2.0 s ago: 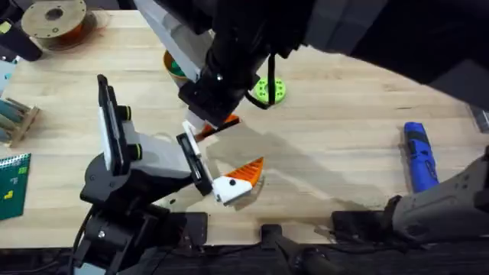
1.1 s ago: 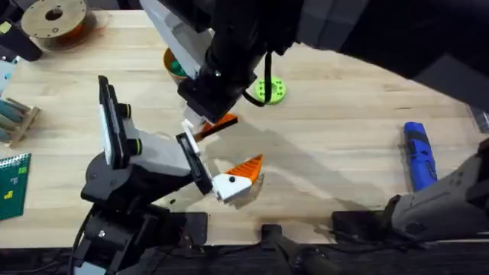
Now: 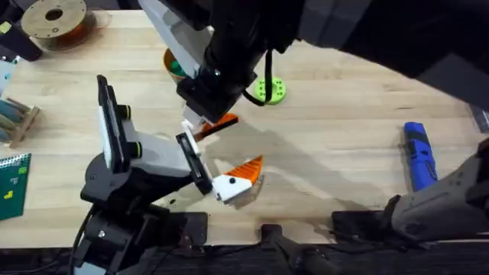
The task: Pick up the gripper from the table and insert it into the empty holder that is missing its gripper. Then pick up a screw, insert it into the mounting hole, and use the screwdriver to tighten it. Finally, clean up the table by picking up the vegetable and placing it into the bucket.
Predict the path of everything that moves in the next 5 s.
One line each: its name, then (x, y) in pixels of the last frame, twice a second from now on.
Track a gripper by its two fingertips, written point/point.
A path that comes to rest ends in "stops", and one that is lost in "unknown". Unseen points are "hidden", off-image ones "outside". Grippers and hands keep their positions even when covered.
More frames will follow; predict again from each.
right gripper: (201, 115)/(203, 118) (198, 114)/(200, 117) (197, 114)/(200, 117) (199, 114)/(201, 117) (198, 111)/(200, 114) (213, 97)/(215, 100) (207, 114)/(209, 117) (204, 119)/(206, 122) stops

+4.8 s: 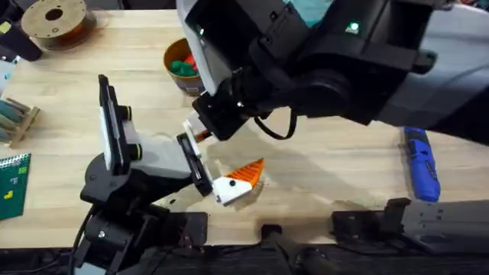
right gripper: (203, 121)/(206, 124) (204, 121)/(206, 124) (204, 122)/(206, 125) (205, 123)/(207, 126) (207, 126)/(209, 129) (207, 126)/(209, 129) (205, 125)/(208, 128) (200, 121)/(198, 133) (202, 102)/(196, 119) (222, 93)/(212, 115) (248, 101)/(240, 129)

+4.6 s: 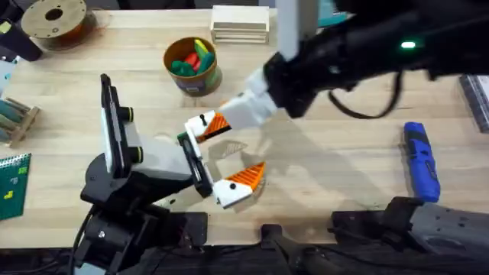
orange gripper finger: (219, 126) (221, 129) (223, 132) (226, 136) (229, 141) stops
small black screw: (203, 120) (205, 125) (208, 129) (210, 135) (213, 141) stops
left gripper: (242, 121)/(265, 162) (244, 125)/(263, 158) (245, 128)/(260, 155) (248, 132)/(257, 150) (251, 137)/(254, 144) stops
right gripper: (226, 92)/(216, 115) (254, 104)/(246, 133) (282, 116)/(275, 150) (293, 119)/(287, 156) (294, 116)/(288, 155) (327, 97)/(324, 126) (382, 86)/(377, 99) (429, 139)/(404, 141) (429, 143)/(398, 147) (426, 143)/(396, 146) (423, 142)/(399, 145)

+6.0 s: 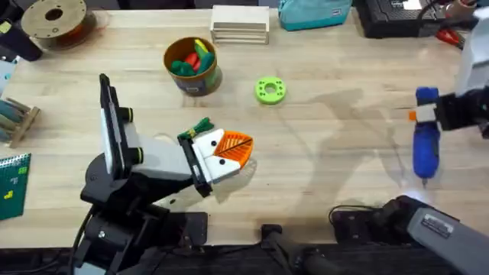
blue electric screwdriver: (426, 134) (370, 107) (314, 81) (258, 55) (233, 62) (213, 67) (213, 68) (213, 69) (225, 54) (245, 29) (271, 37)
right gripper: (432, 113)/(410, 116) (375, 83)/(355, 90) (317, 53)/(300, 63) (259, 24)/(244, 37) (225, 39)/(215, 52) (199, 51)/(191, 65) (199, 52)/(192, 66) (199, 52)/(192, 66) (215, 35)/(206, 46) (240, 6)/(230, 11) (266, 16)/(256, 32)

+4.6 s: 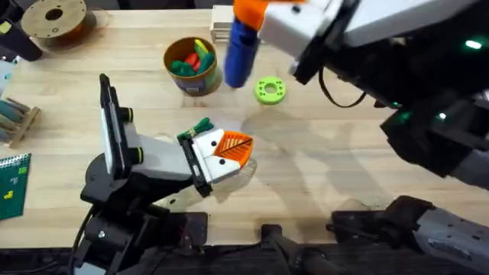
orange gripper finger: (231, 143) (231, 143) (231, 143) (227, 141) (207, 132) (187, 122) (175, 117) hidden hidden hidden hidden
small black screw: (214, 144) (214, 144) (214, 144) (210, 142) (190, 131) (171, 121) (159, 115) hidden hidden hidden hidden
blue electric screwdriver: (249, 24) (277, 41) (305, 57) (327, 70) stops
green toy asparagus bundle: (196, 131) (196, 131) (196, 131) (196, 131) (196, 131) (196, 131) (196, 131) (196, 131) (196, 131) (197, 131) (197, 111)
left gripper: (252, 139)/(253, 141) (252, 139)/(253, 141) (252, 139)/(253, 141) (248, 137)/(251, 140) (227, 128)/(243, 135) (205, 119)/(236, 129) (190, 114)/(227, 130) (183, 117)/(218, 138) (186, 118)/(214, 141) (193, 125)/(209, 138) (195, 108)/(202, 114)
right gripper: (245, 0)/(235, 4) (271, 20)/(262, 39) (297, 40)/(289, 74) (317, 57)/(310, 100) (315, 62)/(302, 94) (313, 66)/(295, 87) (312, 69)/(291, 83) stops

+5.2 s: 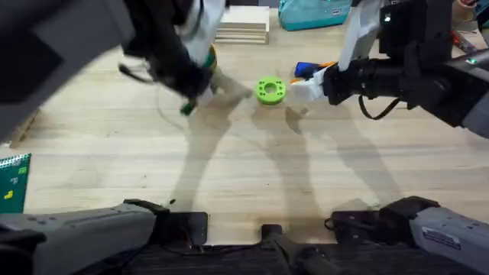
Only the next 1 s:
green toy asparagus bundle: (196, 97) (187, 31) (192, 57)
left gripper: (194, 94)/(201, 100) (184, 28)/(192, 33) (187, 53)/(196, 57)

